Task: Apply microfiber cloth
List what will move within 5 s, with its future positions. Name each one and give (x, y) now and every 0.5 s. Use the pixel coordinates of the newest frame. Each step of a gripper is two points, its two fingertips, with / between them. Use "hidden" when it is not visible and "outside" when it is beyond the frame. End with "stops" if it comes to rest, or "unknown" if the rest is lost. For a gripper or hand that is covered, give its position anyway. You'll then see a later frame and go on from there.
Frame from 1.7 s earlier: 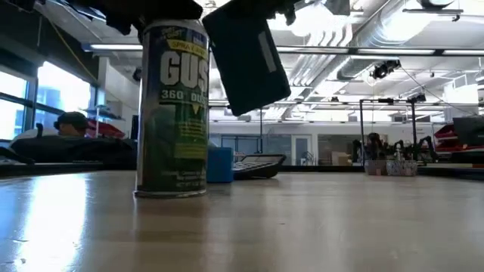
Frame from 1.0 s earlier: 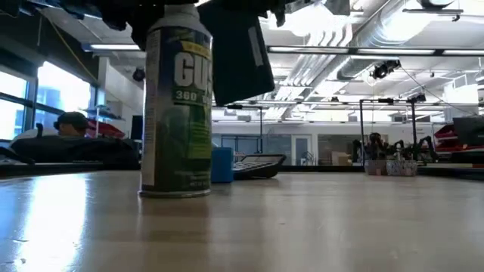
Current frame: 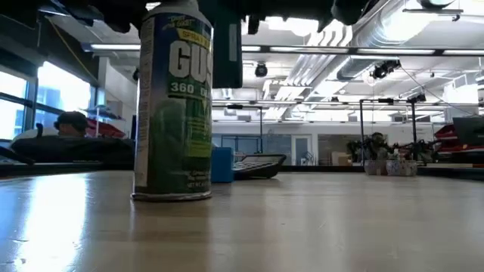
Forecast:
green duster spray can: (175, 100) (170, 98) (171, 98) (170, 98) (168, 96) (166, 95) (162, 92) (148, 62) (134, 46) (121, 75) (123, 87)
teal tablet: (218, 33) (217, 26) (218, 20) (216, 19) (212, 22) (211, 25) (210, 20) (213, 20) (210, 24) stops
left gripper: (192, 24)/(156, 36) (190, 19)/(155, 30) (190, 18)/(155, 30) (189, 18)/(154, 28) (188, 17)/(153, 27) (187, 16)/(152, 25) (183, 11)/(148, 20) outside outside outside outside

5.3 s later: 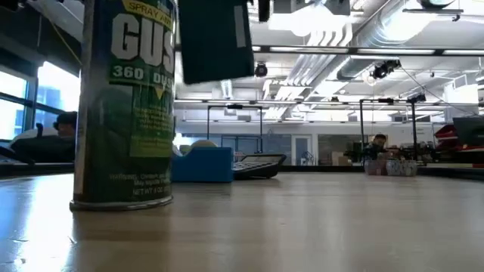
green duster spray can: (127, 91) (109, 82) (103, 91) (99, 94) (82, 87) (84, 89) (92, 94) (93, 95) (88, 95) stops
teal tablet: (213, 24) (246, 5) (267, 5) (268, 22) (249, 55) (247, 68) (248, 75) (238, 66) (225, 69) (225, 59) (226, 72)
left gripper: outside outside (170, 15)/(128, 10) (160, 29)/(120, 17) (134, 12)/(99, 8) (139, 9)/(109, 17) (152, 9)/(126, 31) (158, 14)/(147, 48) (150, 20)/(142, 53) (133, 13)/(121, 42) (126, 15)/(112, 44)

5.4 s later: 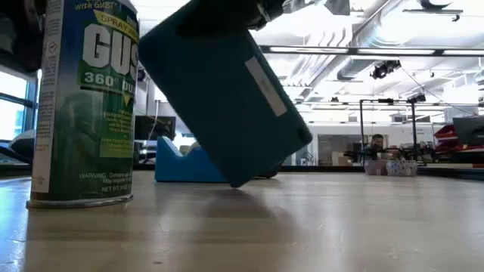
green duster spray can: (86, 95) (95, 91) (83, 89) (89, 90) (110, 91) stops
teal tablet: (225, 91) (228, 85) (253, 86) (256, 78) (294, 69) (377, 57) (447, 57) (458, 47) (442, 39) (418, 44) (386, 56)
right gripper: (178, 31)/(183, 33) (178, 11)/(183, 15) (200, 21)/(204, 24) (194, 5)/(199, 9) (194, 4)/(200, 8) outside (349, 12)/(354, 15) outside outside (333, 4)/(337, 7) (313, 8)/(318, 11)

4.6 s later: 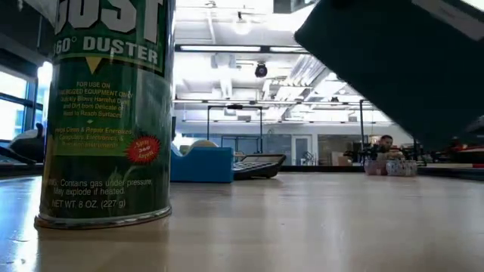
green duster spray can: (110, 91) (113, 91) (121, 92) (121, 92) (118, 91) (119, 91) (119, 91) (119, 91) (121, 91) (125, 91) (126, 91)
teal tablet: (413, 45) (380, 59) (363, 55) (342, 49) (336, 47) (330, 42) (319, 33) (309, 23) (304, 20) stops
right gripper: (333, 4)/(337, 7) (309, 9)/(314, 12) (299, 4)/(303, 7) outside outside outside outside outside outside outside outside

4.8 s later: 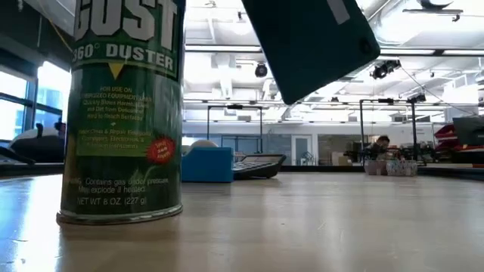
green duster spray can: (126, 91) (127, 91) (127, 91) (132, 91) (138, 91) (142, 91) (144, 92) (147, 92) stops
teal tablet: (306, 20) (306, 20) (306, 21) (314, 19) (324, 17) (329, 15) (329, 16) (326, 16) (319, 20) (315, 25) (322, 32)

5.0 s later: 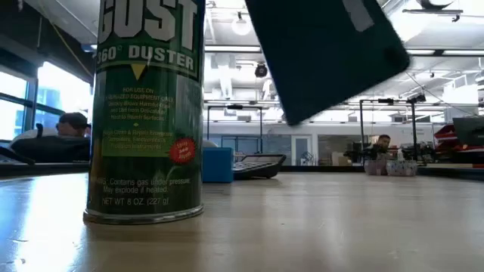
teal tablet: (322, 32) (335, 31) (353, 19) (368, 9) hidden hidden hidden hidden (407, 60) (422, 66) (448, 76)
right gripper: outside outside outside outside (287, 68)/(291, 64) (274, 60)/(275, 53) (279, 74)/(269, 53) (270, 21)/(267, 12) (325, 27)/(328, 25) (368, 49)/(373, 48) (392, 70)/(397, 66)

